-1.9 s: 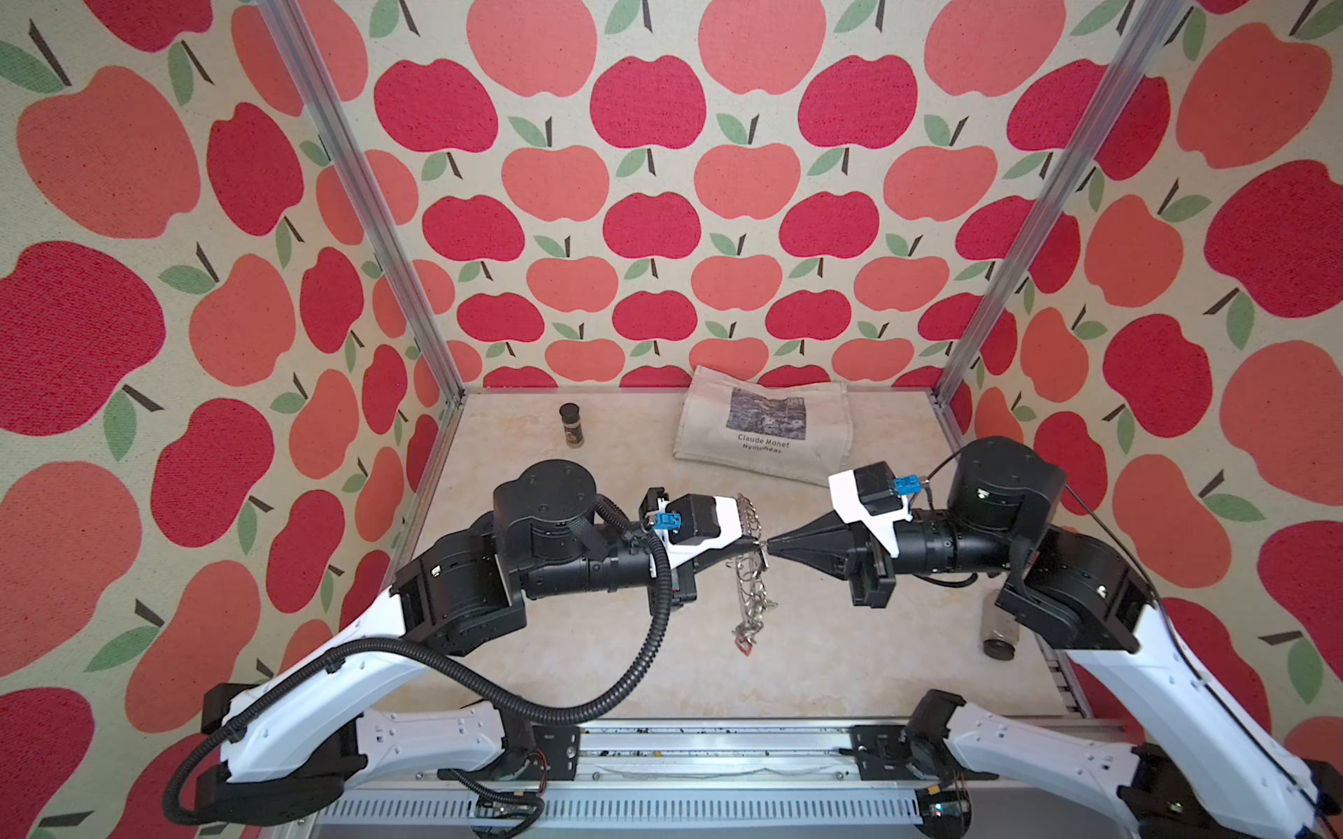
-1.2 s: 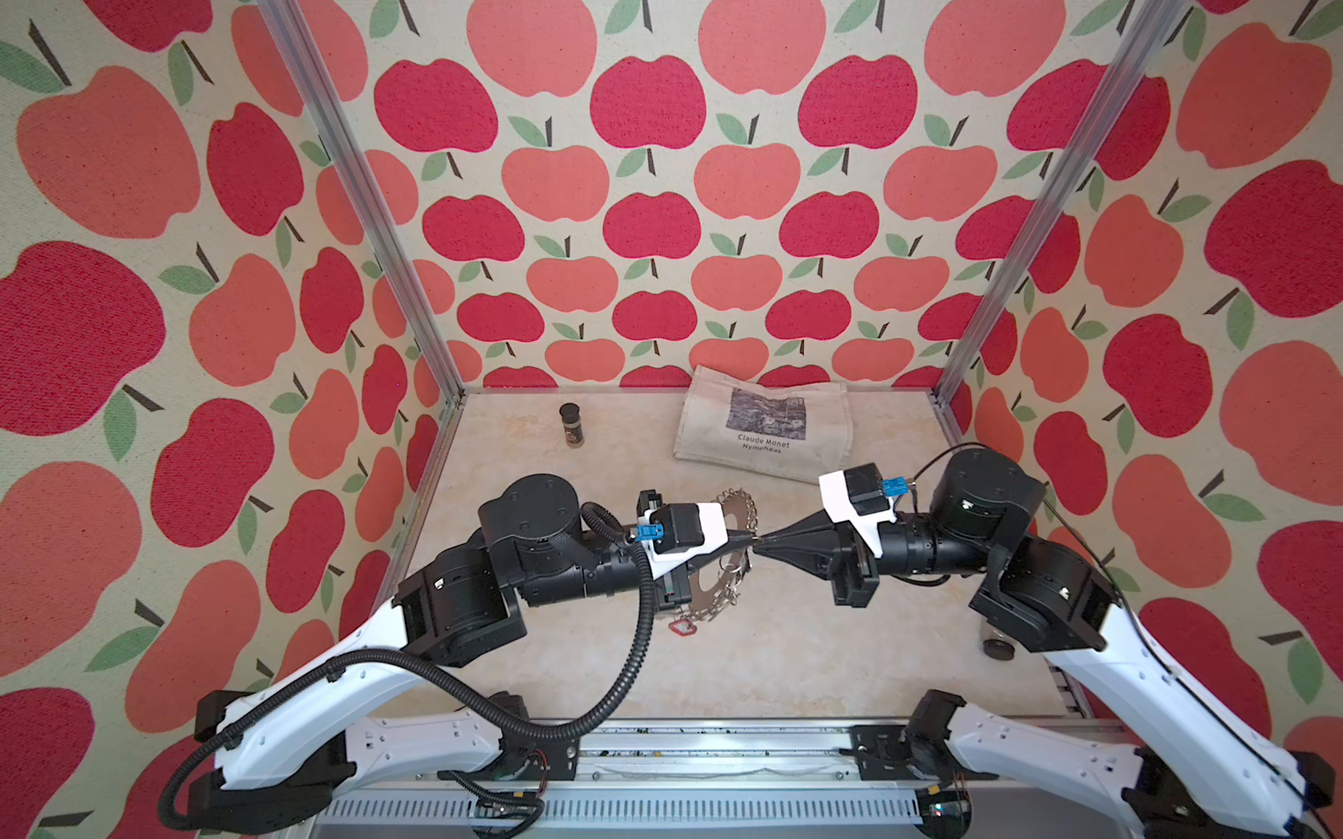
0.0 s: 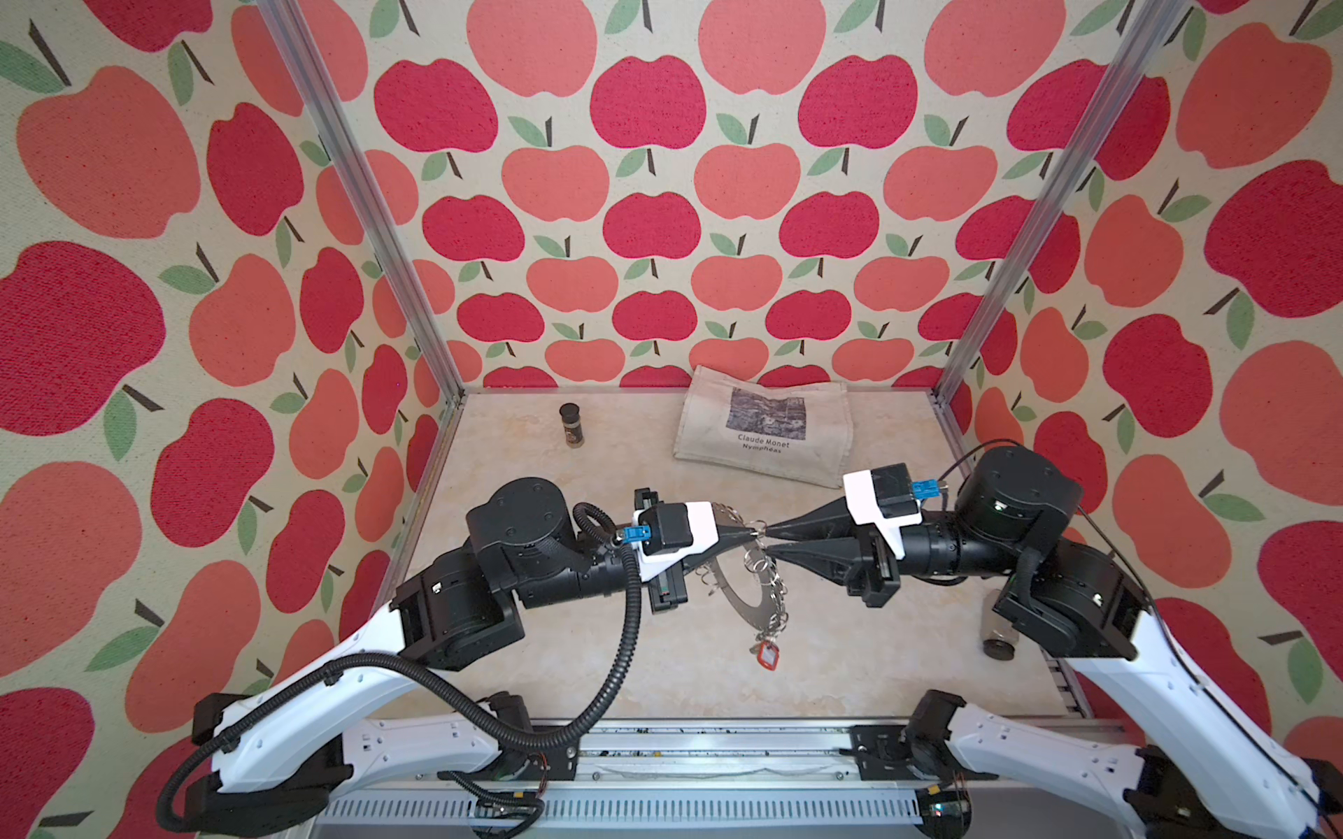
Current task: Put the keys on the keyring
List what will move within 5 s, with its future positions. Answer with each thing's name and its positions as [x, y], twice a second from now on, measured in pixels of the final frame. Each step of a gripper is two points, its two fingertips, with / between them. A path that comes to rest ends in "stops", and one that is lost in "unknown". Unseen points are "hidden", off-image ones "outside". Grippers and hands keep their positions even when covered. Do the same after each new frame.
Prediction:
metal ring plate with keyrings: [743, 566] [749, 564] [749, 562] [746, 576] [742, 596] [741, 599] [741, 597] [741, 594] [744, 593] [745, 585] [747, 571]
key with black tag: [755, 558] [764, 562] [759, 567] [761, 572] [758, 589] [759, 594] [760, 594] [760, 594] [761, 591] [758, 576] [762, 560]
key with red tag: [766, 652] [762, 646] [727, 643] [738, 659] [736, 675] [734, 676] [734, 674] [734, 667] [751, 668] [746, 661] [723, 653]
key with yellow tag: [758, 646] [758, 638] [726, 634] [735, 649] [735, 664] [734, 666] [734, 664] [733, 659] [746, 660] [739, 653] [721, 645]
robot's left gripper: [753, 533]/[754, 535] [754, 534]/[754, 536] [755, 538]/[755, 539] [734, 506]/[749, 552] [724, 530]/[745, 579] [739, 555]/[750, 582] [751, 565]/[757, 579] [756, 569]/[758, 574] [758, 572]/[758, 573] [753, 553]/[754, 554] [762, 541]/[762, 543]
robot's right gripper: [768, 548]/[767, 533] [762, 549]/[760, 534] [758, 542]/[758, 538] [758, 546]/[758, 545] [757, 573]/[757, 573] [757, 576]/[757, 576] [757, 575]/[757, 575] [757, 576]/[757, 575] [758, 576]/[758, 576] [773, 574]/[773, 554] [776, 546]/[776, 530]

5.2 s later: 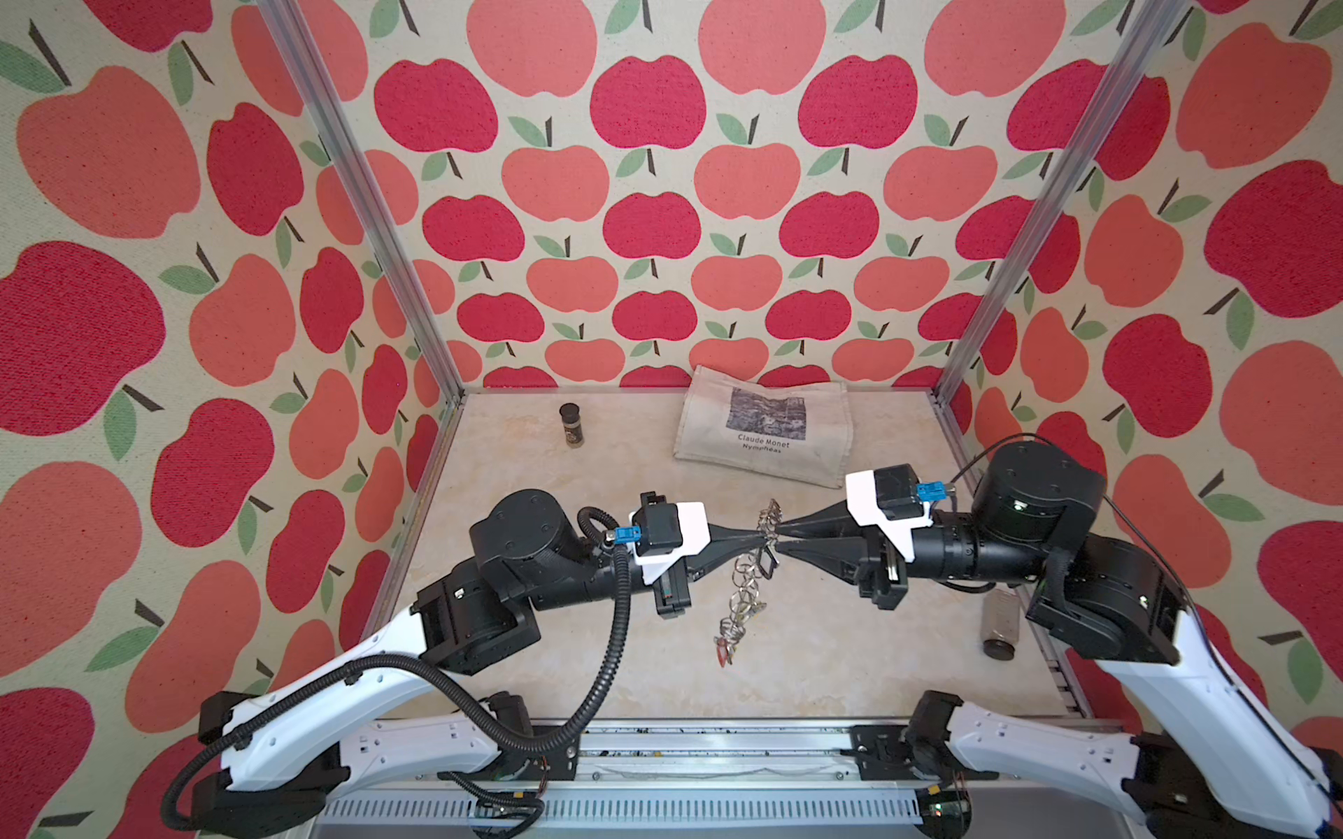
key with red tag: [724, 652] [739, 652] [700, 638] [728, 643] [771, 627] [756, 636] [770, 652] [740, 651] [722, 649] [720, 648] [733, 653]
key with yellow tag: [724, 644] [745, 652] [698, 630] [723, 633] [759, 628] [749, 627] [762, 653] [735, 644] stops
robot's left gripper: [764, 536]/[764, 537] [763, 529]/[764, 531] [765, 524]/[765, 526] [763, 518]/[763, 519] [763, 517]/[763, 518] [763, 518]/[764, 520] [764, 520]/[764, 522] [761, 519]/[761, 521] [730, 517]/[738, 551] [749, 543]/[753, 562] [755, 543]/[758, 557]

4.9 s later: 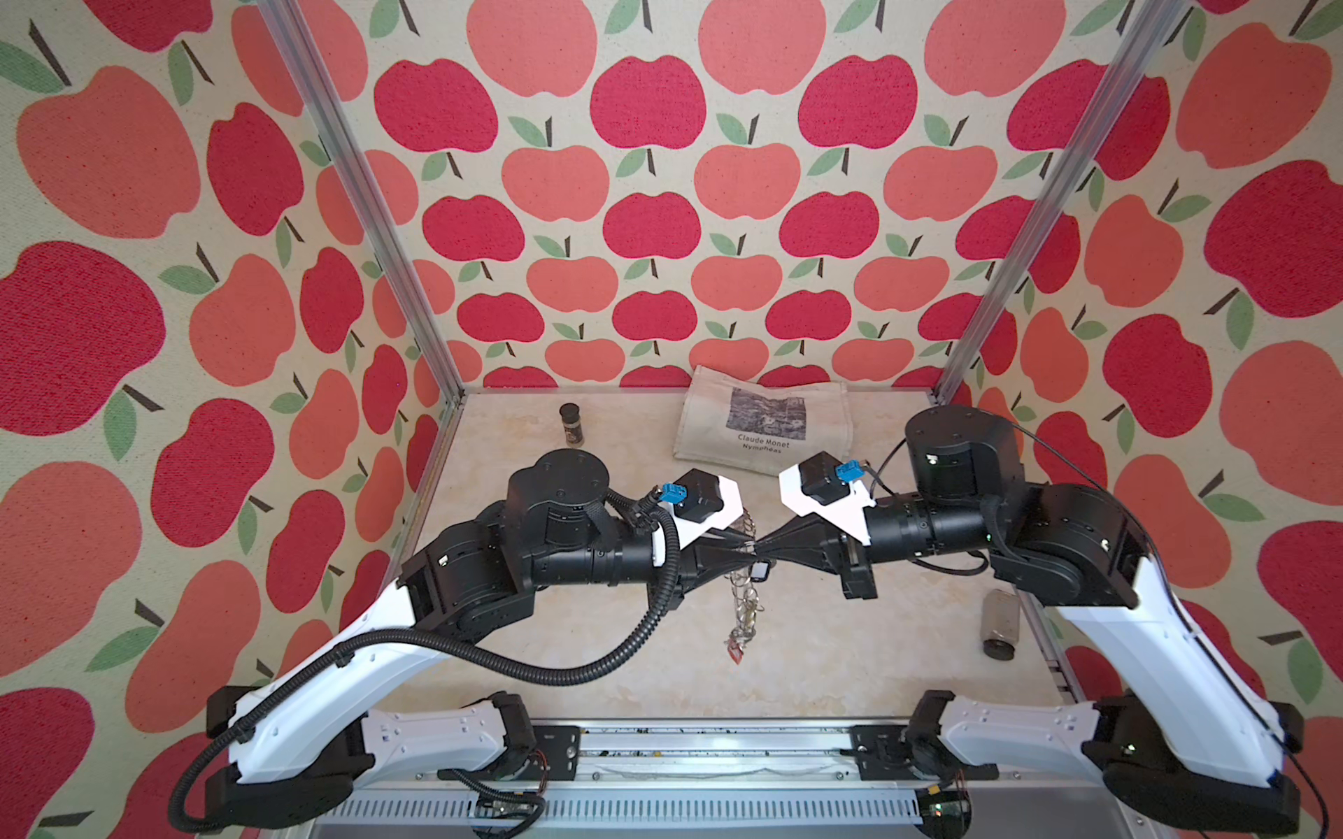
metal ring plate with keyrings: [743, 573] [747, 579] [742, 573] [741, 566] [752, 557] [753, 552] [752, 552] [737, 550] [727, 545] [738, 542] [738, 542]
key with black tag: [760, 568] [762, 568] [756, 564] [754, 557] [763, 542] [761, 537] stops
key with red tag: [734, 648] [751, 663] [737, 656] [728, 650] [738, 646] [746, 640] [749, 643] [752, 637] [756, 628] [734, 630] [703, 633]
key with yellow tag: [734, 640] [747, 654] [734, 647] [729, 643] [746, 645] [743, 634] [743, 635] [734, 638] [729, 633] [716, 626] [695, 636]
robot's left gripper: [752, 542]/[756, 558] [758, 543]/[759, 549] [758, 544]/[759, 545] [754, 531]/[754, 532] [760, 516]/[760, 517] [764, 511]/[764, 513] [764, 513]/[765, 515] [763, 509]/[764, 511] [757, 497]/[758, 499] stops
robot's right gripper: [757, 549]/[757, 549] [759, 551]/[759, 551] [759, 551]/[758, 551] [778, 548]/[778, 524] [770, 534]/[770, 518] [767, 530]/[767, 516] [767, 525]/[767, 520] [764, 523]/[764, 523] [753, 514]/[753, 514] [775, 530]/[776, 509] [770, 518]/[771, 502]

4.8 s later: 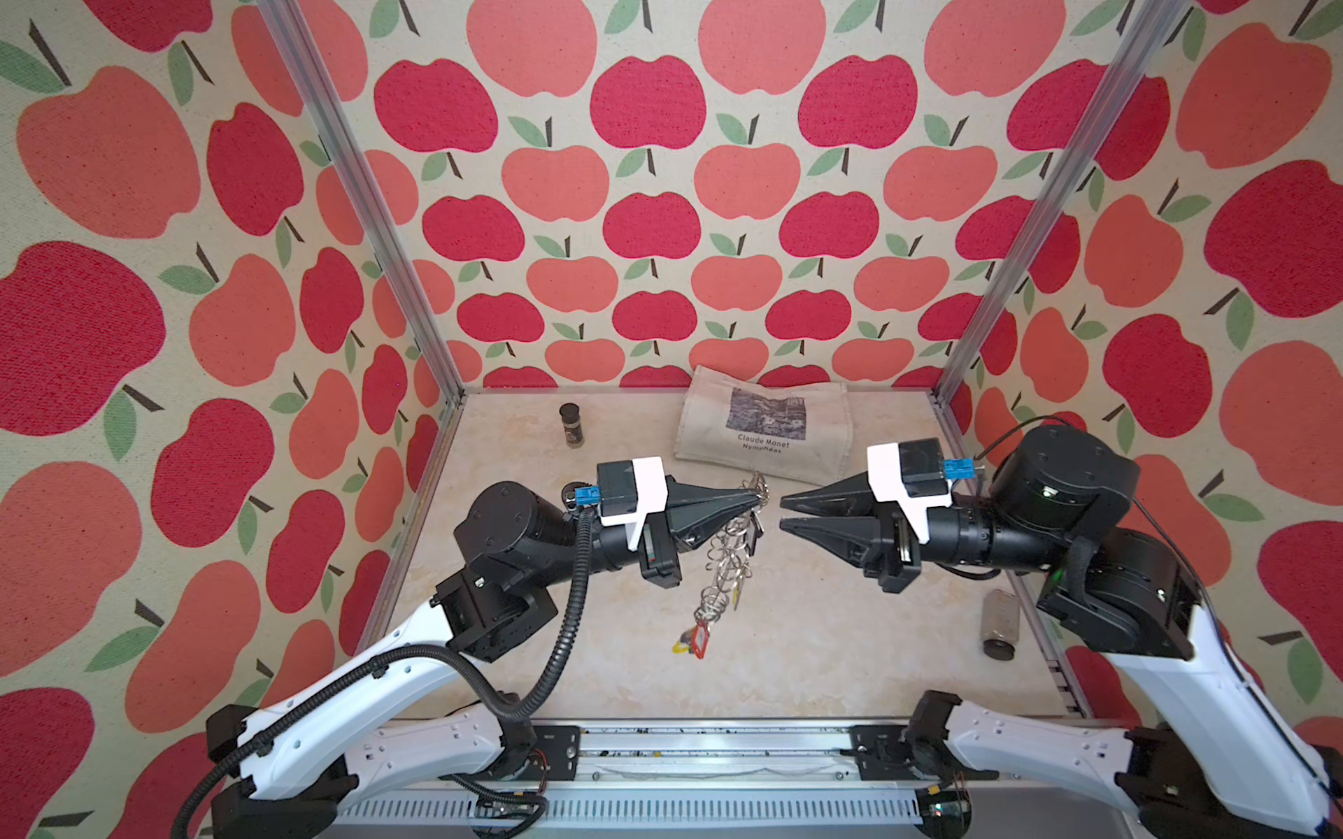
key with black tag: [753, 529] [760, 529] [755, 542] [752, 552] [754, 565] [755, 566] [755, 566] [749, 564] [737, 560] [742, 551] [743, 544]
key with red tag: [697, 640] [711, 623] [718, 620] [703, 622] [710, 643] [711, 639] [715, 640] [712, 641] [701, 640] [713, 652] [728, 647]
key with yellow tag: [682, 644] [716, 625] [716, 624] [710, 628] [710, 646] [713, 636] [716, 636] [714, 638] [707, 638] [707, 645] [716, 644]
robot's left gripper: [755, 494]/[756, 496] [759, 499]/[759, 501] [756, 500]/[757, 502] [721, 500]/[731, 527] [733, 515]/[743, 545] [748, 532]/[752, 547] [752, 541]/[753, 545] [749, 538]/[749, 540] [732, 530]/[732, 532] [736, 518]/[736, 519] [736, 516]/[736, 518]
robot's right gripper: [781, 521]/[782, 503] [762, 512]/[762, 503] [759, 509]/[759, 508] [753, 536]/[753, 536] [759, 545]/[759, 545] [758, 545]/[758, 545] [757, 546]/[757, 546] [755, 543]/[755, 543] [776, 547]/[776, 525] [750, 551]/[750, 522] [748, 555]/[747, 523]

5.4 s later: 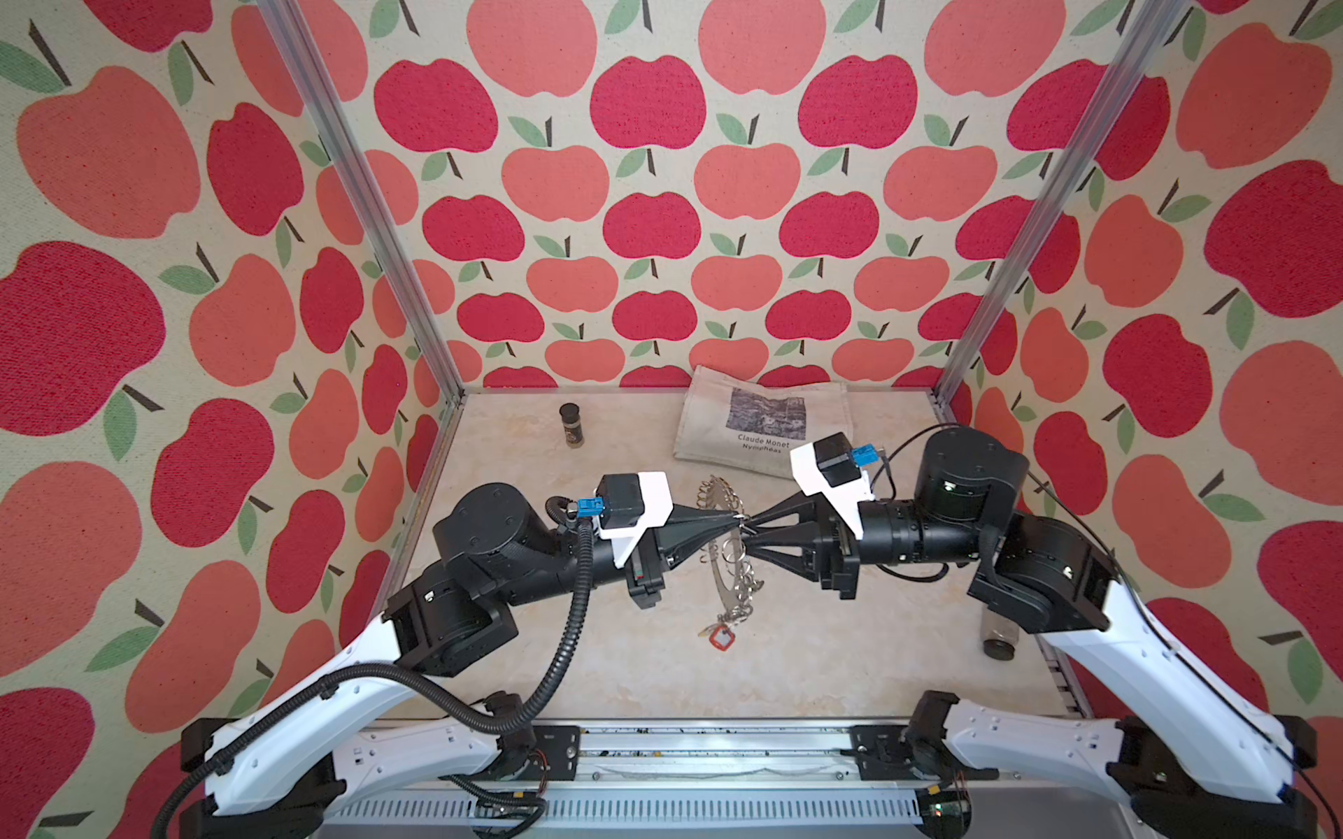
metal ring plate with keyrings: [726, 547] [728, 550] [730, 550] [731, 552] [732, 555] [731, 557] [730, 558] [725, 564] [718, 560] [715, 558] [690, 563]
key with black tag: [745, 539] [747, 539] [749, 536] [750, 535] [752, 534] [753, 533] [751, 534] [742, 537] [737, 537] [732, 537] [704, 540]
key with red tag: [720, 636] [747, 638] [755, 633] [761, 633] [763, 634] [760, 635] [756, 639] [744, 640] [739, 628] [734, 620] [707, 620]
key with yellow tag: [709, 629] [726, 633] [740, 630] [746, 632] [747, 633] [747, 633] [742, 638] [733, 636] [732, 625] [726, 619] [699, 621]
robot's left gripper: [737, 516]/[737, 518] [734, 513]/[735, 514] [734, 512]/[735, 513] [737, 515]/[737, 517] [738, 518]/[739, 519] [740, 522]/[741, 523] [736, 517]/[736, 518] [728, 479]/[754, 561] [699, 470]/[731, 552] [623, 484]/[673, 531] [558, 524]/[613, 547]
robot's right gripper: [739, 544]/[738, 531] [746, 538]/[746, 536] [747, 536]/[747, 533] [756, 528]/[756, 525] [757, 524]/[757, 522] [758, 521]/[758, 518] [752, 532]/[752, 530] [741, 535]/[741, 532] [744, 524]/[744, 521] [741, 527]/[741, 525] [685, 530]/[685, 529]

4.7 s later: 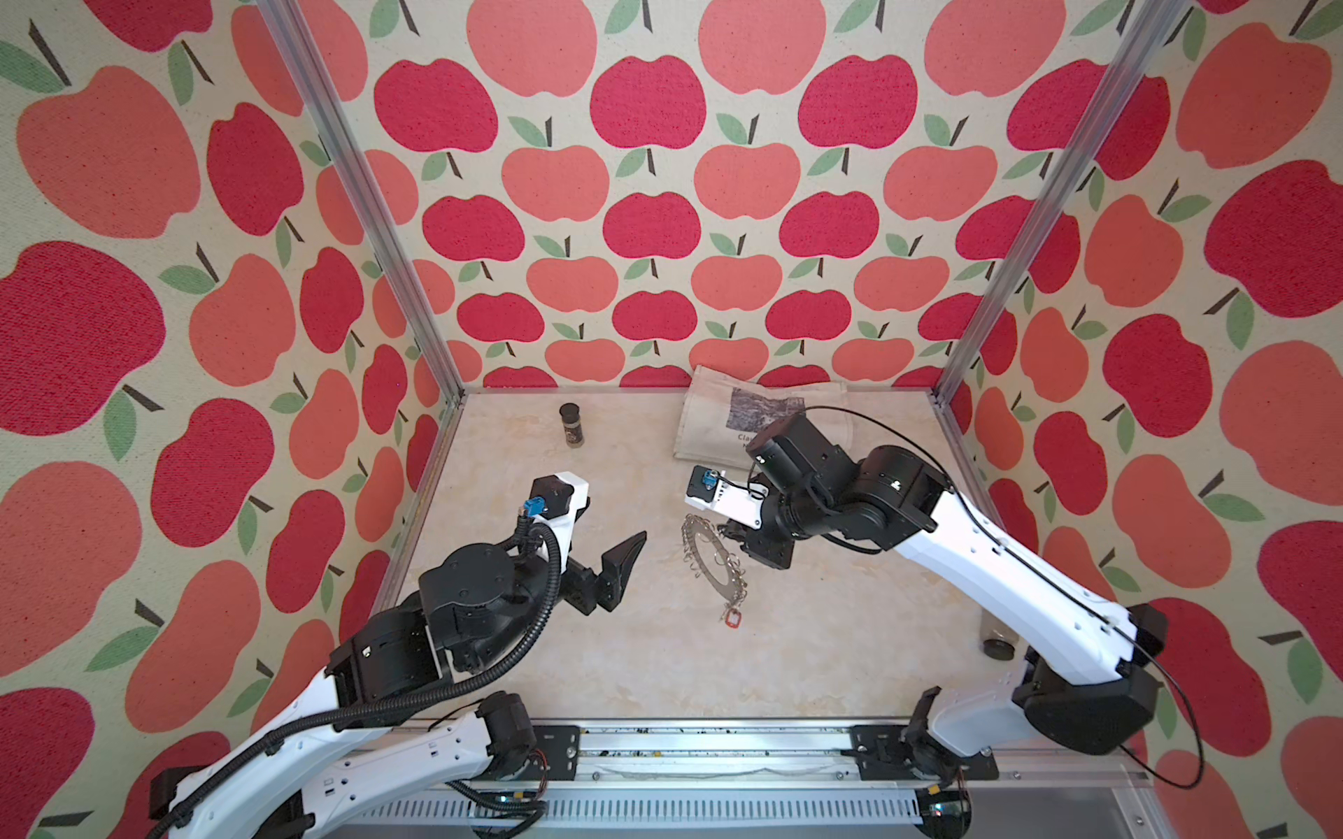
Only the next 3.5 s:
metal ring plate with keyrings: [713, 558] [677, 558] [695, 565] [718, 575] stops
key with black tag: [730, 537] [701, 542] [739, 568] [770, 590] stops
key with red tag: [732, 617] [682, 609] [693, 619] [718, 634] stops
key with yellow tag: [724, 617] [671, 601] [662, 596] [677, 607] stops
robot's left gripper: [591, 501]/[645, 535] [558, 527]/[615, 548] [566, 530]/[625, 551] [556, 527]/[619, 540] [525, 511]/[586, 513] [491, 507]/[547, 503] stops
robot's right gripper: [728, 533]/[728, 531] [675, 531]/[675, 529] [752, 573]/[753, 572] [780, 585]/[799, 576] [803, 528]/[846, 516] [849, 507]/[901, 500] [848, 498]/[899, 492] [847, 511]/[897, 505]

